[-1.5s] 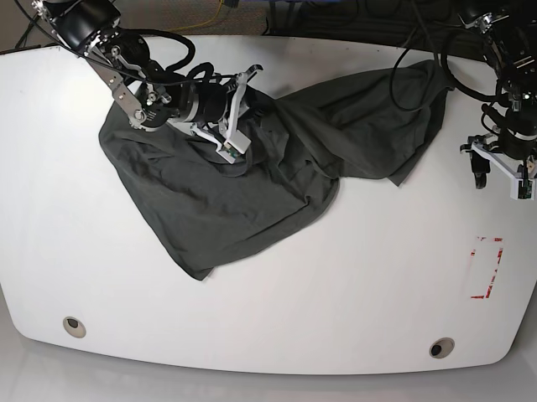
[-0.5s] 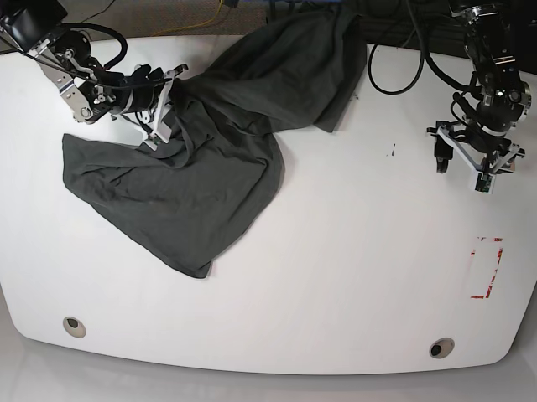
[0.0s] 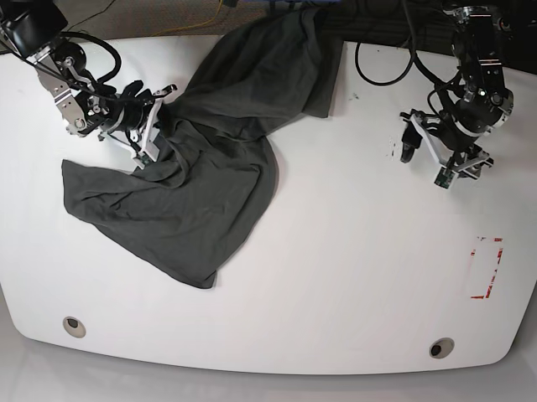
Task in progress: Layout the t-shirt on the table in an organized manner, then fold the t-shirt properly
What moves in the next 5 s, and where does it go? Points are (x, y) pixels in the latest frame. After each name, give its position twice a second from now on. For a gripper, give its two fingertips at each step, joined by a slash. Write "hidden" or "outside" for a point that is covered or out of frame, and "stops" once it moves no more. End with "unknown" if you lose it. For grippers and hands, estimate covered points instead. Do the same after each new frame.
dark gray t-shirt: (210, 147) (210, 147) (210, 147) (212, 148) (212, 148) (212, 148) (212, 148) (214, 148) (217, 148) (244, 166) (277, 186)
robot's left gripper: (439, 181)/(407, 166) (384, 177)/(355, 153) (317, 205)/(290, 176) (281, 215)/(254, 192) (276, 214)/(248, 198) (278, 220)/(250, 205) (273, 222)/(245, 208) (259, 212)/(250, 208) (264, 213)/(262, 212) (324, 223)/(322, 223) (386, 210)/(384, 210)
robot's right gripper: (164, 118)/(164, 119) (169, 124)/(169, 124) (176, 126)/(175, 126) (181, 127)/(180, 127) (182, 127)/(181, 127) (183, 127)/(182, 127) (185, 126)/(184, 127) (190, 125)/(190, 126) (191, 125)/(190, 126) (182, 128)/(181, 129) (148, 151)/(147, 151)

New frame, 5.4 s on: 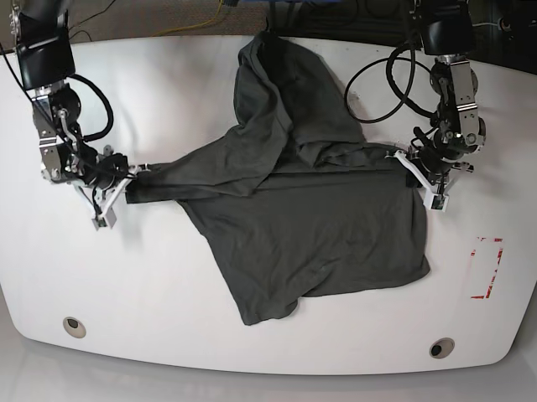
dark gray t-shirt: (302, 191) (304, 184) (273, 180) (270, 180) (270, 180) (270, 180) (270, 180) (271, 180) (273, 181) (277, 181) (281, 182)
robot's left gripper: (416, 189)/(414, 189) (433, 165)/(431, 164) (446, 156)/(444, 156) (461, 179)/(437, 178) (461, 235)/(424, 234) (446, 239)/(412, 236) (431, 223)/(399, 219) (424, 224)/(405, 222) (421, 223)/(410, 222) (426, 222)/(415, 221) (434, 219)/(423, 218)
robot's right gripper: (133, 188)/(132, 188) (126, 225)/(126, 225) (130, 207)/(116, 212) (145, 214)/(104, 231) (185, 209)/(141, 227) (222, 182)/(178, 198) (228, 157)/(183, 172) (239, 133)/(194, 149) (252, 124)/(207, 143) (248, 124)/(213, 139) (242, 122)/(210, 137)

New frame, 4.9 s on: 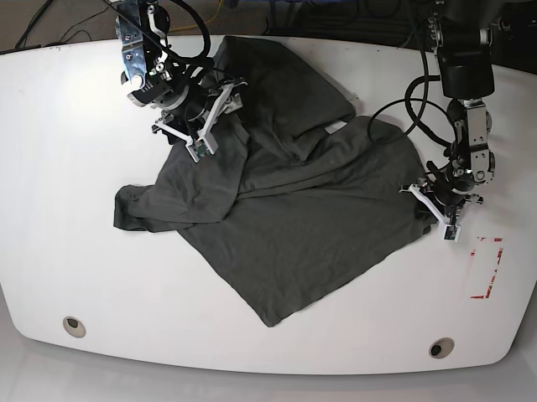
dark gray t-shirt: (280, 182) (286, 182) (290, 183) (290, 183) (290, 184) (289, 183) (295, 171) (305, 163) (313, 157) stops
robot's left gripper: (432, 219)/(421, 217) (437, 219)/(427, 217) (438, 218)/(427, 217) (438, 218)/(427, 217) (438, 218)/(427, 217) (448, 214)/(437, 213) (478, 192)/(468, 192) (500, 157)/(490, 158) (498, 143)/(488, 144) (497, 144)/(487, 145) (490, 151)/(479, 152)
robot's right gripper: (244, 122)/(211, 137) (255, 110)/(225, 129) (250, 115)/(221, 134) (235, 129)/(234, 129) (209, 140)/(209, 140) (141, 162)/(140, 162) (109, 175)/(109, 175) (110, 187)/(100, 188) (124, 181)/(87, 184) (162, 145)/(127, 144) (138, 117)/(105, 109)

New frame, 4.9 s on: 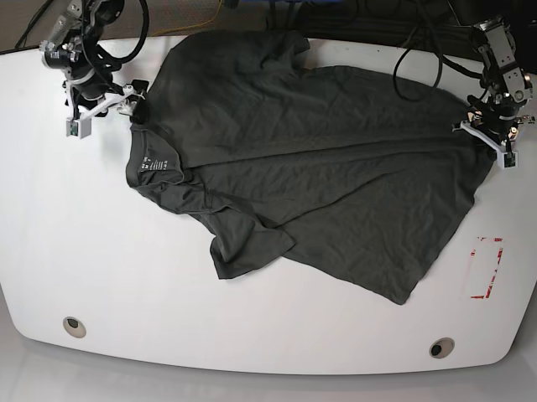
robot's left gripper: (491, 151)/(480, 152) (490, 151)/(480, 152) (490, 151)/(480, 153) (490, 152)/(480, 153) (490, 152)/(480, 153) (495, 173)/(489, 174) (503, 191)/(496, 191) (529, 161)/(492, 162) (505, 138)/(468, 134) (495, 139)/(463, 135) (472, 144)/(469, 144)
robot's right gripper: (139, 123)/(106, 116) (148, 96)/(118, 87) (163, 89)/(134, 81) (203, 85)/(175, 80) (203, 80)/(185, 77) (189, 76)/(188, 76) (178, 84)/(177, 84) (179, 88)/(178, 88) (175, 87)/(174, 87) (174, 86)/(172, 86) (172, 92)/(171, 92)

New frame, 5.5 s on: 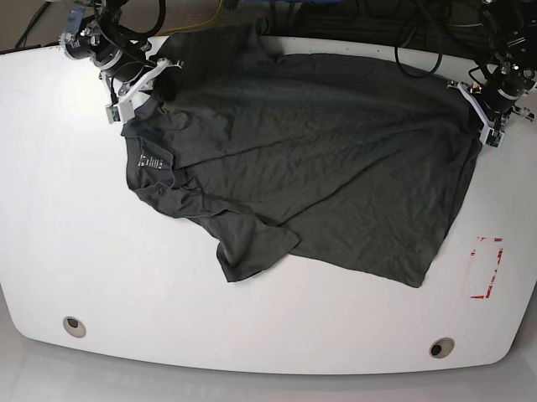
dark gray t-shirt: (305, 149) (306, 161) (306, 181) (289, 216) (277, 257) (285, 288) (284, 303) (268, 306) (248, 311) (232, 319) (252, 329)
robot's left gripper: (475, 134)/(472, 133) (493, 156)/(491, 155) (503, 195)/(499, 194) (507, 249)/(504, 248) (516, 310)/(513, 309) (533, 357)/(530, 356) outside outside outside outside outside
robot's right gripper: (172, 99)/(171, 99) (164, 119)/(163, 120) (138, 147)/(137, 147) (113, 198)/(112, 198) (87, 263)/(85, 264) (75, 306)/(74, 306) (52, 327)/(51, 327) (5, 330)/(4, 331) outside outside outside

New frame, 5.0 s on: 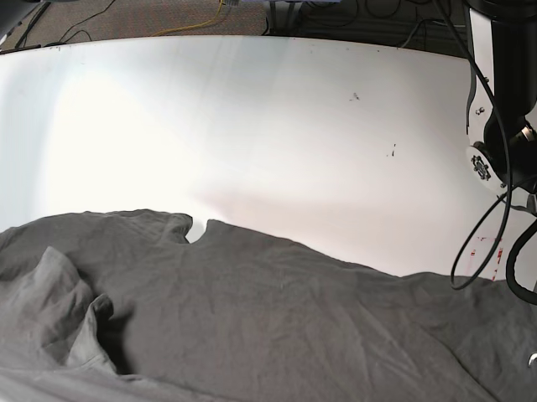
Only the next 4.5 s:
dark gray t-shirt: (252, 329) (247, 300) (243, 287) (247, 279) (253, 285) (240, 288) (240, 295) (253, 287) (269, 274) (282, 263)
robot's left gripper: outside outside (535, 376)/(532, 376) (501, 384)/(497, 383) (499, 379)/(495, 377) (465, 377)/(462, 376) outside outside (524, 358)/(521, 357) outside/(534, 326)
robot's right gripper: outside outside (7, 318)/(6, 318) (45, 334)/(43, 334) (55, 332)/(54, 332) (59, 350)/(58, 351) (53, 354)/(51, 354) (53, 359)/(51, 359) (42, 313)/(40, 313) (39, 263)/(38, 263)

